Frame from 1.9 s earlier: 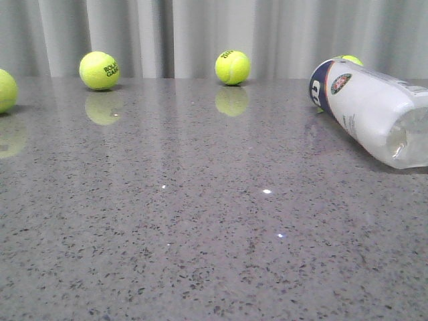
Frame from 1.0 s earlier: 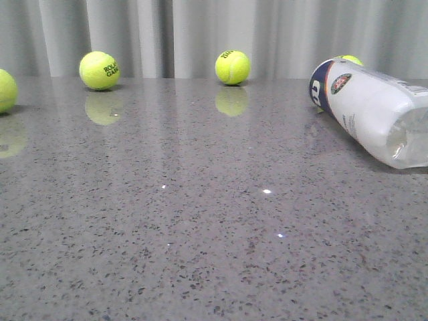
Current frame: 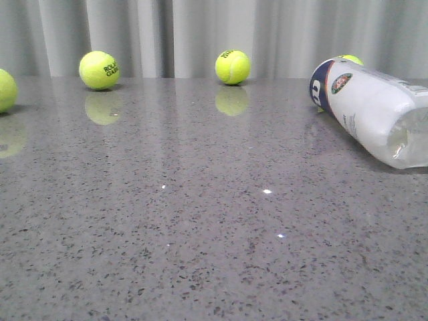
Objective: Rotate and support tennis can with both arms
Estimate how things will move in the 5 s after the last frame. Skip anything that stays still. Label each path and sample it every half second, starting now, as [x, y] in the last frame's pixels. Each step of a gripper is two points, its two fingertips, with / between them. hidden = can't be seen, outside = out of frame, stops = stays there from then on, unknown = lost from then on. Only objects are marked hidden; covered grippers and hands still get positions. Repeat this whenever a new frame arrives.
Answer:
white and blue tennis can: [374, 111] [374, 111] [374, 111] [327, 91] [279, 72] [241, 80] [236, 96] [233, 105] stops
robot's right gripper: outside outside [367, 119]/[415, 124] [369, 115]/[410, 119] [305, 49]/[328, 38] [255, 126]/[248, 98] [251, 142]/[244, 114] [250, 144]/[242, 112] [249, 141]/[244, 109] [249, 129]/[245, 97] [250, 128]/[246, 96]

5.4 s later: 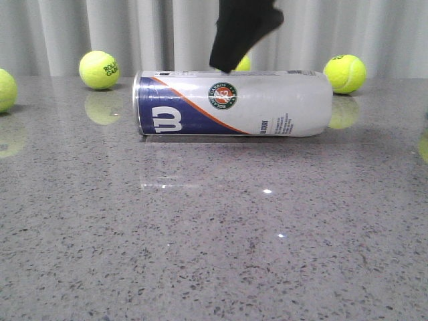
robot's right gripper: [253, 92]/[258, 64] [331, 9]/outside outside outside outside outside outside outside stops

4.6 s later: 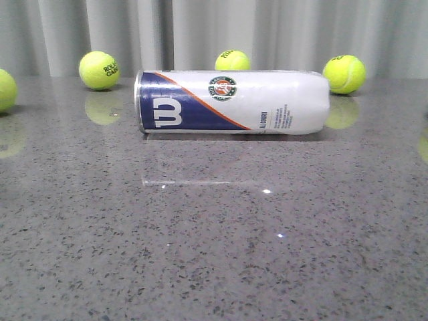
white and blue tennis can: [231, 102] [231, 102] [231, 102] [231, 102] [231, 102] [229, 91] [178, 72] [60, 56] [12, 88] [7, 122] [4, 126]
robot's left gripper: outside outside [23, 47]/[65, 18] [122, 93]/[144, 57] [180, 105]/[199, 69] [210, 83]/[212, 79] outside outside outside outside outside

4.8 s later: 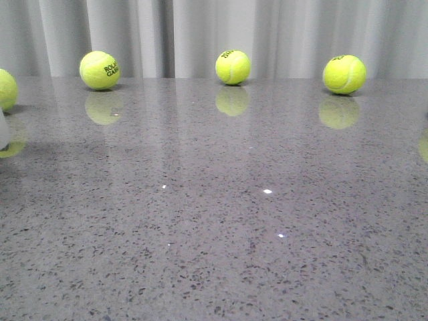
white and blue tennis can: [3, 130] [5, 119] stops

